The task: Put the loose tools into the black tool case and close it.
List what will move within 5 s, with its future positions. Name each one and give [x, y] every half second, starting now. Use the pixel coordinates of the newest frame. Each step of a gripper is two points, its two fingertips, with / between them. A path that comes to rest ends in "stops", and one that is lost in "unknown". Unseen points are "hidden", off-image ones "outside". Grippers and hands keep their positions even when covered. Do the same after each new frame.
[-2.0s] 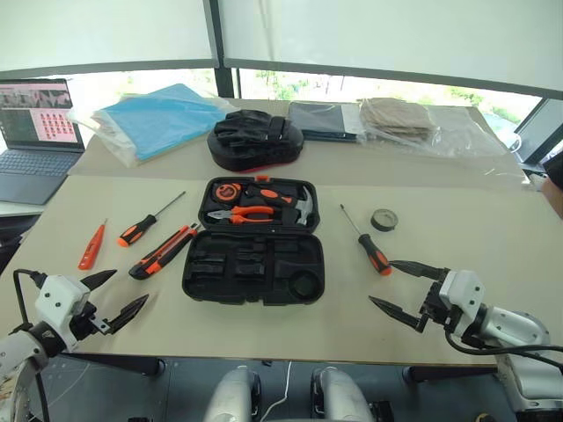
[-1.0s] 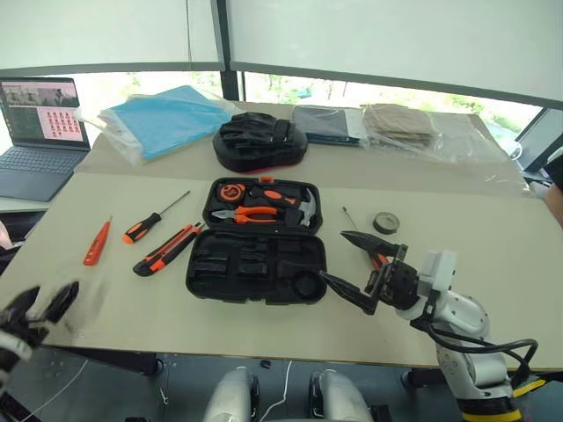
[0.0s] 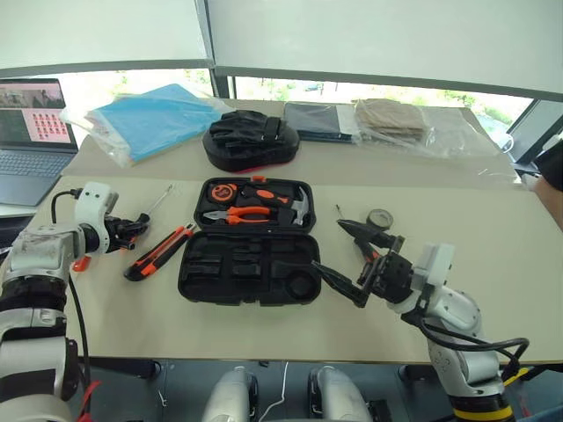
black and orange screwdriver: [139, 222] [220, 207] [230, 239] [233, 242] [239, 238] stops
black and orange screwdriver: [365, 247] [369, 247] [369, 247] [371, 248] [374, 248] [372, 247] [373, 248] [370, 247] [369, 245] [370, 244] [353, 238]
orange voltage tester pen: [86, 250] [91, 247] hidden [95, 244] hidden [95, 244] [99, 243] [93, 245] [91, 247] stops
orange and black utility knife: [158, 254] [162, 252] [162, 252] [165, 251] [169, 249] [166, 250] hidden [165, 251] stops
black tool case: [251, 244] [254, 244] [254, 244] [258, 243] [265, 238] [263, 238] [265, 239] [259, 240] stops
left gripper: [143, 223]/[148, 228] [227, 207]/[219, 220] [225, 236]/[225, 246] [229, 238]/[228, 249] [250, 234]/[248, 239] [250, 230]/[248, 236] [255, 232]/[253, 237] [195, 226]/[206, 257] [171, 236]/[177, 279] [210, 226]/[217, 272] [196, 232]/[208, 276]
right gripper: [337, 221]/[311, 261] [344, 241]/[325, 282] [339, 225]/[319, 264] [333, 226]/[314, 265] [329, 237]/[312, 276] [334, 235]/[317, 269] [334, 235]/[316, 268] [409, 266]/[380, 288] [419, 255]/[388, 272] [384, 234]/[359, 250] [358, 237]/[347, 244]

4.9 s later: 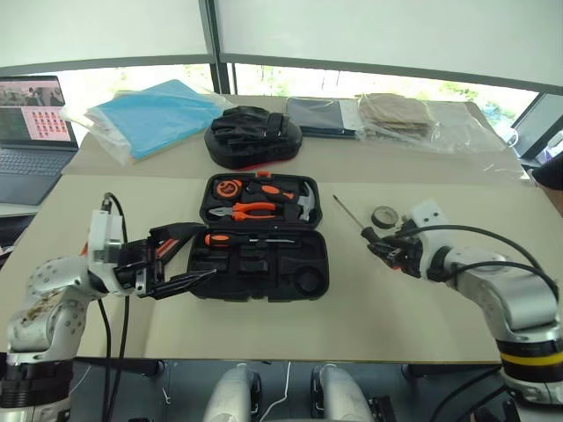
black and orange screwdriver: [239, 240] [234, 241] [232, 242] stops
black and orange screwdriver: [373, 239] [275, 233] [275, 245] [274, 251] stops
orange voltage tester pen: [90, 245] [84, 251] [81, 252] [81, 252] [81, 252] [79, 253] [76, 256] [78, 254] [84, 251] stops
orange and black utility knife: [162, 251] [157, 255] [155, 256] [156, 256] [156, 256] [154, 256] [150, 258] [153, 258] [157, 255] [156, 255] [153, 257]
roll of black tape: [384, 217] [379, 216] hidden hidden hidden [376, 215] stops
black tool case: [259, 239] [254, 240] [252, 241] [253, 242] [253, 242] [252, 242] [248, 243] [251, 243] [254, 243] [253, 243] [249, 243]
left gripper: [207, 226]/[217, 271] [155, 258]/[170, 296] [161, 262]/[173, 302] [170, 250]/[183, 291] [173, 247]/[187, 286] [176, 247]/[190, 285] [176, 246]/[190, 284] [84, 270]/[115, 289] [4, 308]/[40, 302] [81, 241]/[88, 245] [91, 237]/[98, 241]
right gripper: [381, 239]/[368, 246] [268, 230]/[267, 237] [266, 241]/[264, 249] [267, 248]/[265, 254] [263, 241]/[263, 250] [260, 246]/[260, 250] [255, 245]/[255, 250] [291, 230]/[285, 258] [327, 230]/[313, 273] [288, 209]/[278, 268] [282, 213]/[273, 274]

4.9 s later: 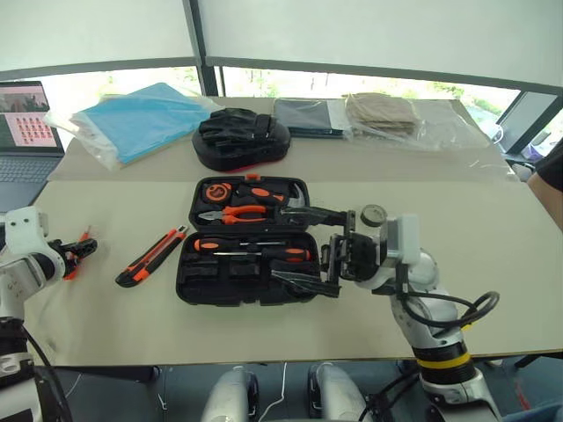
orange voltage tester pen: [78, 256] [96, 230] [177, 248] [227, 258] [230, 258] [230, 258] [230, 259] [227, 260] [221, 262] [223, 262] [229, 259]
orange and black utility knife: [151, 258] [157, 254] [157, 254] [158, 254] [160, 253] [161, 252] [160, 252] [158, 253] [152, 256] [154, 255] [163, 251]
left gripper: [91, 240]/[97, 245] [95, 223]/[105, 225] [177, 241]/[179, 250] [230, 251]/[227, 266] [235, 246]/[233, 274] [235, 248]/[234, 270] [235, 252]/[233, 262] [229, 253]/[228, 259] [216, 251]/[217, 261] [154, 262]/[169, 273] [59, 282]/[96, 292]
right gripper: [280, 211]/[271, 273] [291, 219]/[281, 278] [310, 221]/[298, 274] [322, 219]/[307, 269] [320, 215]/[305, 265] [312, 225]/[298, 272] [301, 238]/[291, 283] [298, 243]/[290, 288] [301, 241]/[293, 288] [306, 235]/[295, 284] [311, 225]/[297, 278]

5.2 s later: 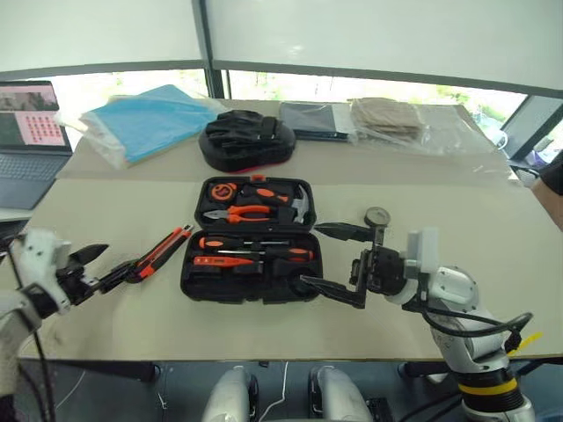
orange and black utility knife: [157, 255] [147, 254] [182, 248] [218, 268] [234, 276] [242, 282] [247, 287] [245, 287] stops
left gripper: [109, 245]/[139, 262] [143, 247]/[160, 257] [180, 240]/[186, 264] [216, 258]/[219, 283] [233, 265]/[232, 289] [243, 260]/[241, 277] [251, 238]/[249, 244] [249, 280]/[247, 284] [253, 278]/[252, 282] [253, 262]/[250, 276] [191, 231]/[201, 269]
right gripper: [313, 227]/[300, 277] [315, 225]/[300, 273] [336, 244]/[325, 293] [337, 250]/[327, 299] [334, 249]/[323, 298] [332, 250]/[320, 298] [330, 250]/[318, 297] [330, 249]/[318, 295] [329, 249]/[318, 294] [352, 250]/[336, 291] [404, 253]/[380, 286]

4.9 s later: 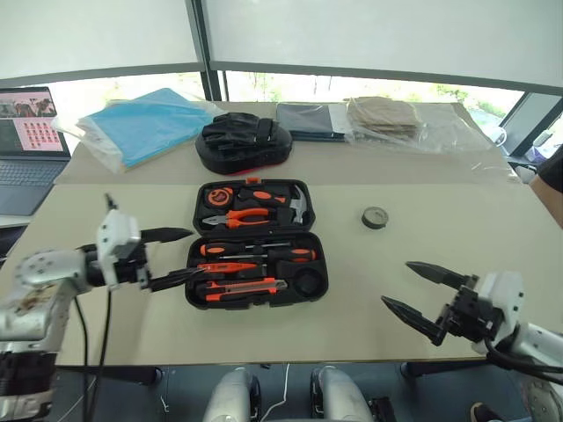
black and orange screwdriver: [234, 248] [234, 248] [231, 249] [230, 249] [231, 249] [232, 249] [238, 251] [236, 252] [232, 253] [245, 265] [253, 273]
black and orange screwdriver: [278, 255] [278, 255] [276, 256] [275, 256] [276, 256] [277, 255] [283, 258] [282, 258] [278, 258] [293, 277] [301, 287]
orange voltage tester pen: [227, 267] [226, 266] [225, 269] [224, 269] [225, 268] [226, 268] [232, 272] [231, 273] [227, 273] [238, 287] [245, 296]
orange and black utility knife: [243, 288] [242, 288] [240, 291] [239, 291] [241, 290] [242, 289] [248, 293] [247, 295] [243, 295] [252, 312] [259, 323]
roll of black tape: [375, 217] [375, 217] [375, 215] [373, 217] [332, 235] [315, 269] [318, 281] [315, 284] [311, 285] [324, 309] [333, 322]
black tool case: [256, 246] [255, 245] [254, 247] [253, 247] [254, 246] [255, 246] [260, 249] [260, 250] [256, 251] [270, 265] [278, 274]
left gripper: [194, 232]/[203, 270] [179, 229]/[194, 266] [198, 221]/[212, 259] [202, 225]/[216, 265] [202, 238]/[215, 278] [206, 256]/[211, 301] [204, 259]/[209, 304] [173, 241]/[182, 264] [184, 244]/[188, 246] [208, 252]/[210, 255] [215, 256]/[218, 261]
right gripper: [406, 263]/[381, 297] [398, 213]/[375, 244] [380, 216]/[370, 235] [371, 219]/[366, 229] [331, 238]/[329, 248] [315, 274]/[310, 287] [315, 276]/[317, 302] [330, 254]/[330, 267] [318, 228]/[317, 231] [330, 248]/[329, 253] [348, 259]/[345, 266]

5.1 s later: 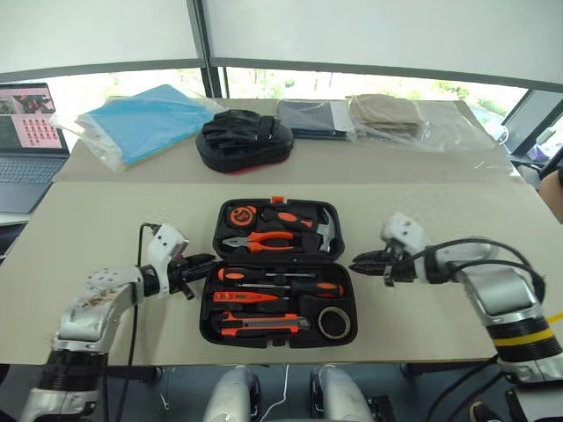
roll of black tape: [333, 323] [331, 322] [331, 322] [333, 317] [336, 312] [339, 319] hidden hidden hidden hidden hidden
black tool case: [279, 275] [275, 274] [275, 274] [277, 266] [278, 258] [281, 277] [289, 309] [287, 309] [253, 288] [245, 279] [245, 277]
left gripper: [215, 256]/[217, 262] [220, 236]/[220, 244] [222, 240]/[222, 247] [217, 235]/[218, 241] [211, 230]/[214, 235] [202, 251]/[206, 256] [177, 261]/[192, 296] [221, 249]/[223, 252] [208, 261]/[209, 266] [199, 262]/[201, 266] [200, 231]/[201, 235]
right gripper: [353, 259]/[348, 267] [328, 240]/[328, 247] [326, 240]/[326, 247] [332, 233]/[332, 239] [338, 225]/[337, 232] [351, 240]/[348, 247] [379, 265]/[370, 290] [359, 335]/[357, 340] [328, 288]/[326, 292] [323, 247]/[322, 250] [343, 280]/[342, 282]

